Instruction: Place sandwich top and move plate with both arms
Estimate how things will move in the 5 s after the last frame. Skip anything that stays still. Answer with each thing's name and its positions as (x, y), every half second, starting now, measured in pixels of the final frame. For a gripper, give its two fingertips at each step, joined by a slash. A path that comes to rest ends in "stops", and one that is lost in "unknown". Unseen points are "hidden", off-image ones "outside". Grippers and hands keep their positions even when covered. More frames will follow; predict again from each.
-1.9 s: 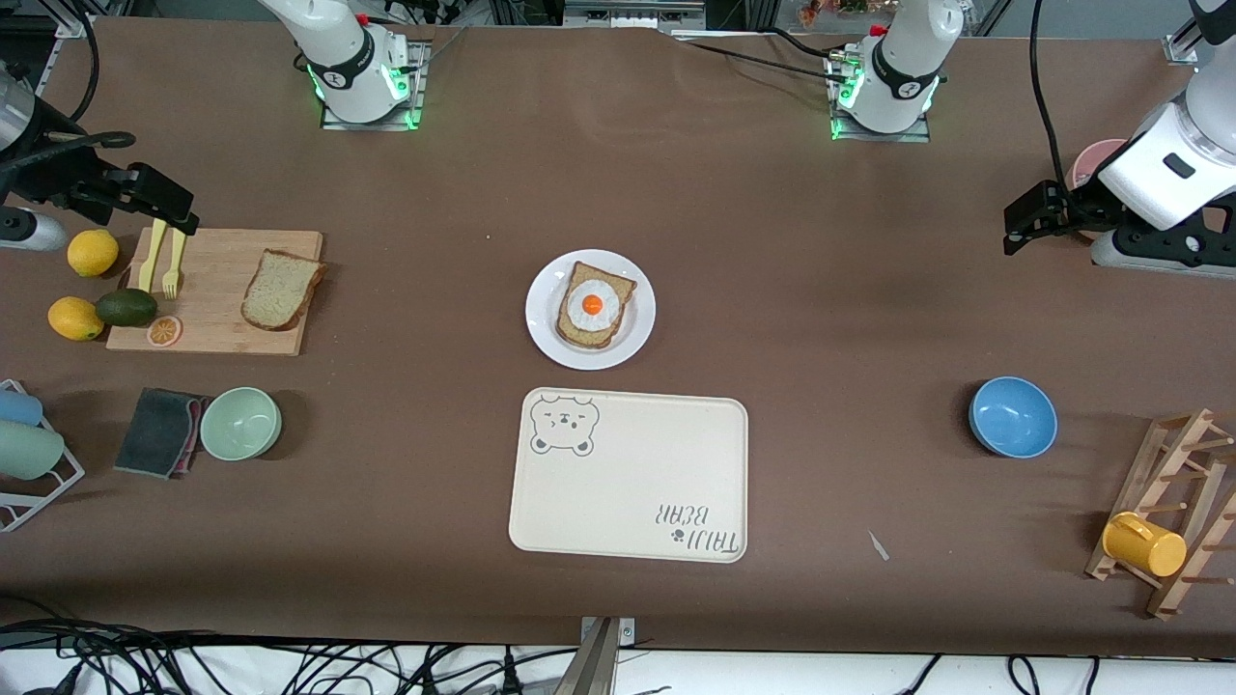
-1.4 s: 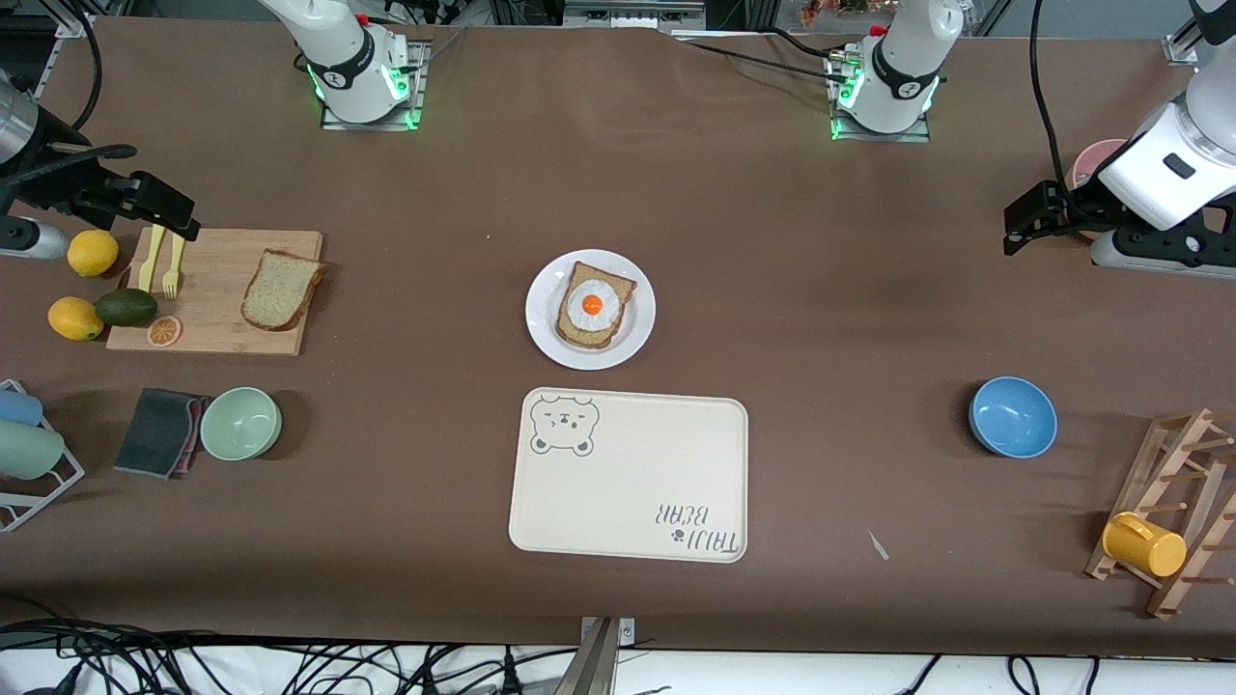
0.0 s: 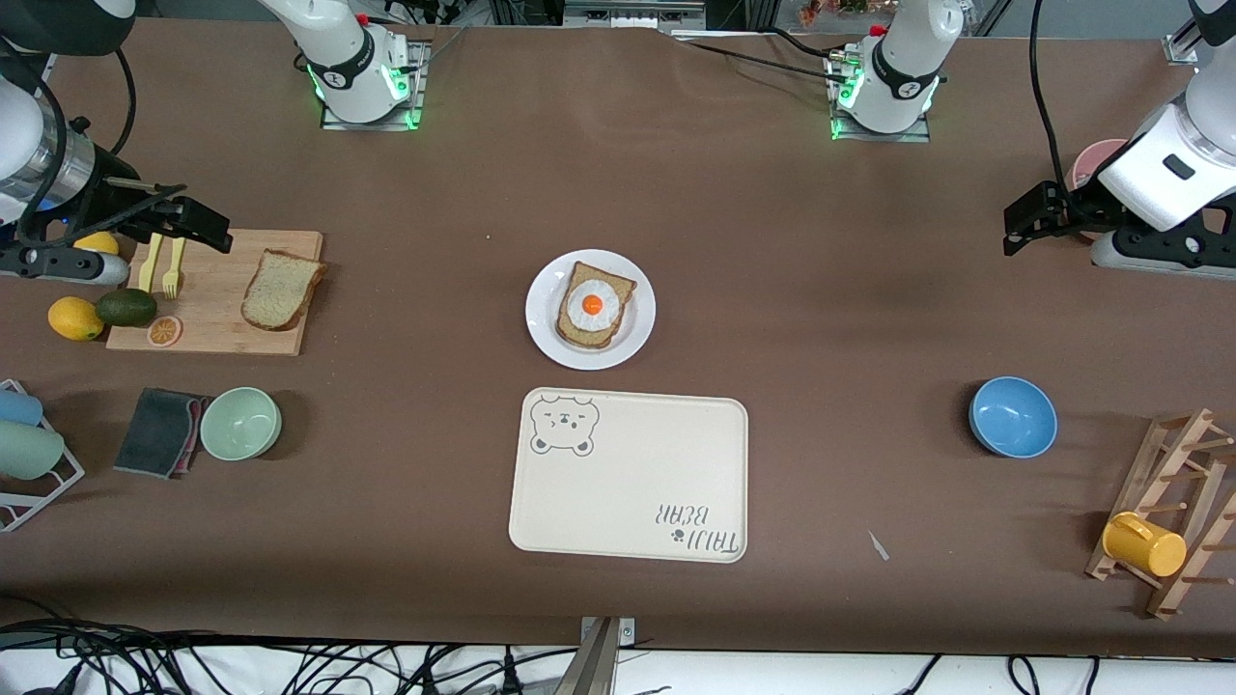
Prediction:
robot's right gripper: (152, 237)/(225, 246) (135, 249)/(208, 259) (191, 292)/(256, 300) (242, 292)/(301, 297) (276, 285)/(330, 295) (275, 286)/(329, 295) (264, 280)/(311, 287) (269, 279)/(313, 288) (271, 279)/(314, 289) (287, 282)/(307, 286) (292, 289)/(298, 290)

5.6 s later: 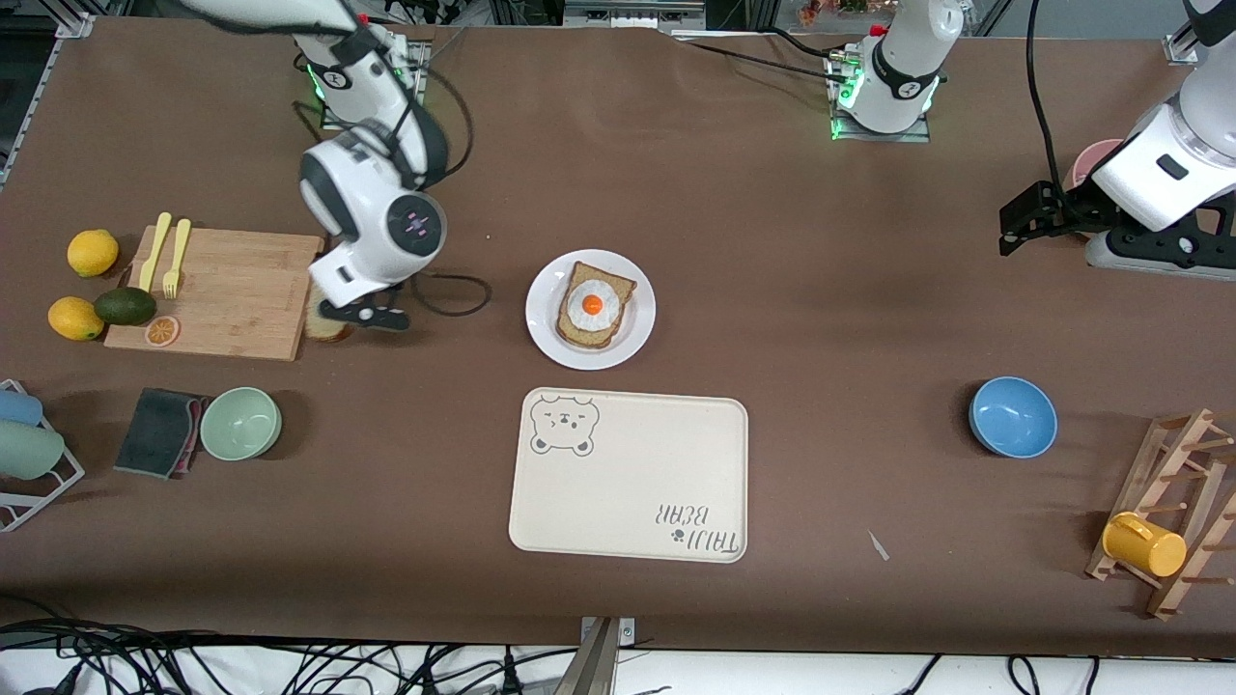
plain bread slice: (334, 303) (450, 286) (532, 297) (561, 300) (574, 294) stops
robot's left gripper: (1004, 248)/(1082, 258) (1004, 248)/(1082, 258) (1004, 248)/(1082, 258) (1004, 248)/(1082, 258) (1004, 248)/(1082, 257) (1004, 248)/(1082, 257) (1004, 248)/(1082, 258) (974, 245)/(1050, 258) (894, 255)/(956, 273) (795, 304)/(841, 317) (707, 327)/(747, 339)
robot's right gripper: (344, 282)/(350, 283) (461, 251)/(467, 252) (551, 283)/(556, 285) (578, 282)/(583, 285) (586, 276)/(594, 280) (577, 267)/(621, 287) (489, 254)/(550, 277) (353, 236)/(415, 266) (218, 248)/(286, 270) (102, 235)/(176, 247) (53, 214)/(130, 226)

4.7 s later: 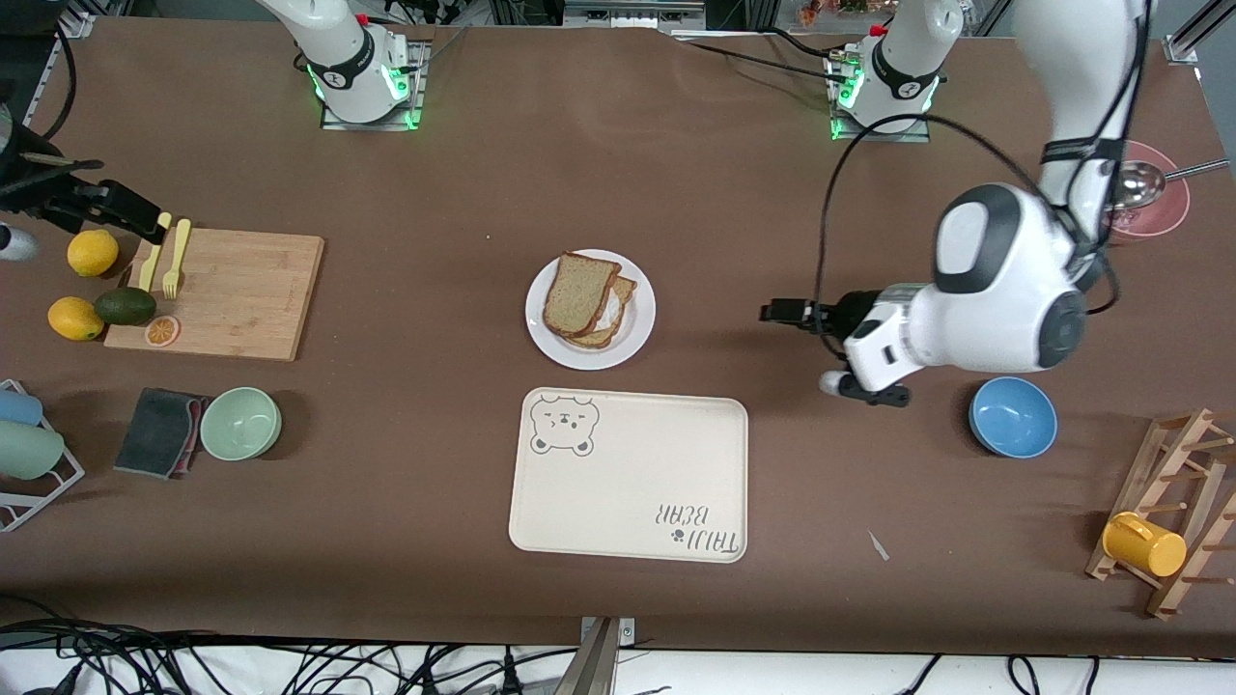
plain bread slice: (579, 293) (579, 293) (579, 293) (579, 293) (579, 293) (579, 293) (578, 293) (583, 305) (593, 325) (603, 362) (626, 421)
white round plate: (591, 309) (591, 309) (591, 309) (591, 309) (591, 309) (591, 309) (590, 309) (595, 320) (605, 339) (616, 375) (641, 432)
toast with fried egg: (595, 305) (595, 305) (595, 305) (595, 305) (595, 305) (595, 305) (593, 305) (599, 317) (610, 336) (622, 372) (645, 428)
robot's left gripper: (763, 312)/(808, 324) (695, 335)/(733, 344) (653, 336)/(685, 345) (643, 329)/(668, 340) (634, 319)/(648, 330) (634, 321)/(644, 329) (634, 322)/(636, 324) (634, 322)/(635, 323) (655, 341)/(656, 342) (663, 373)/(664, 374) (697, 436)/(698, 436)
robot's right gripper: (83, 226)/(158, 237) (51, 213)/(130, 224) (81, 217)/(161, 222) (123, 210)/(204, 209) stops

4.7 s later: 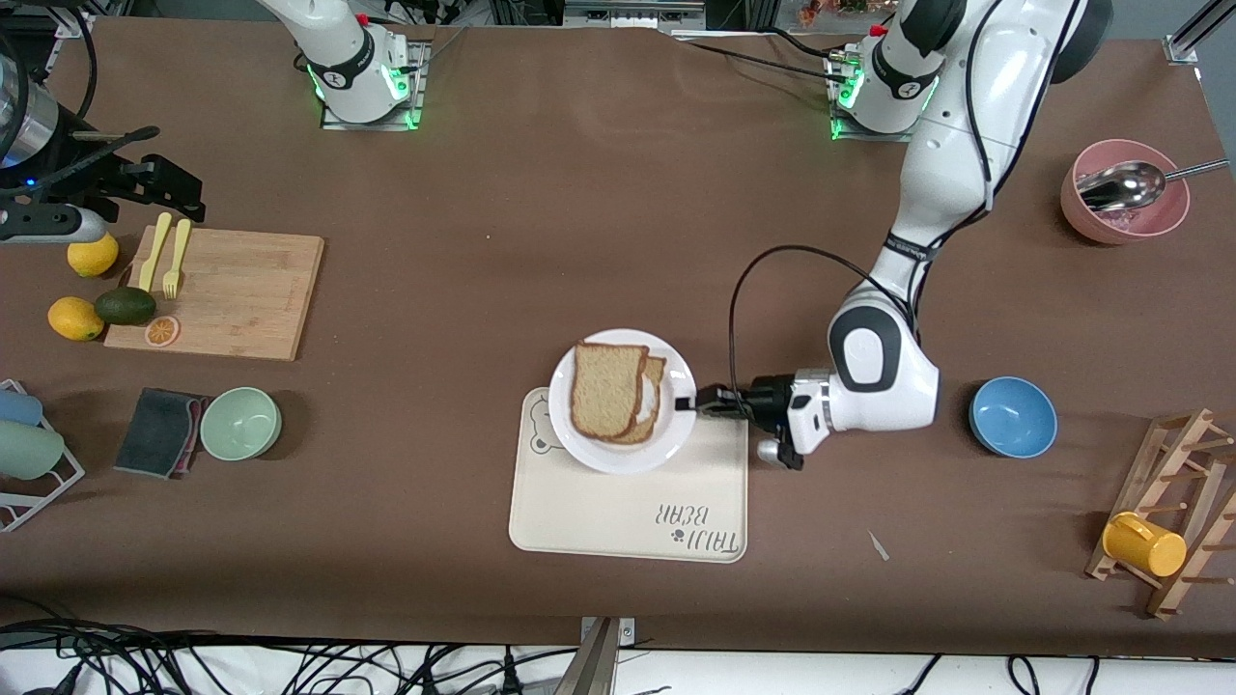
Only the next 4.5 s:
plain bread slice: (608, 390) (639, 445) (639, 459) (634, 455) (628, 451) stops
white round plate: (622, 402) (655, 455) (656, 467) (650, 463) (644, 459) stops
toast with fried egg: (628, 398) (659, 451) (658, 463) (653, 459) (647, 455) stops
robot's left gripper: (676, 404)/(677, 405) (709, 452)/(710, 453) (706, 461)/(708, 462) (690, 452)/(692, 453) (687, 454)/(699, 458) (707, 449)/(735, 465) (748, 429)/(790, 453) (826, 398)/(882, 421) (902, 326)/(973, 349) (966, 283)/(1039, 298)
robot's right gripper: (120, 214)/(199, 215) (120, 215)/(199, 215) (119, 215)/(198, 215) (119, 215)/(198, 216) (119, 215)/(198, 216) (119, 216)/(198, 216) (123, 217)/(201, 217) (110, 208)/(188, 207) (106, 176)/(186, 173) (109, 182)/(189, 179)

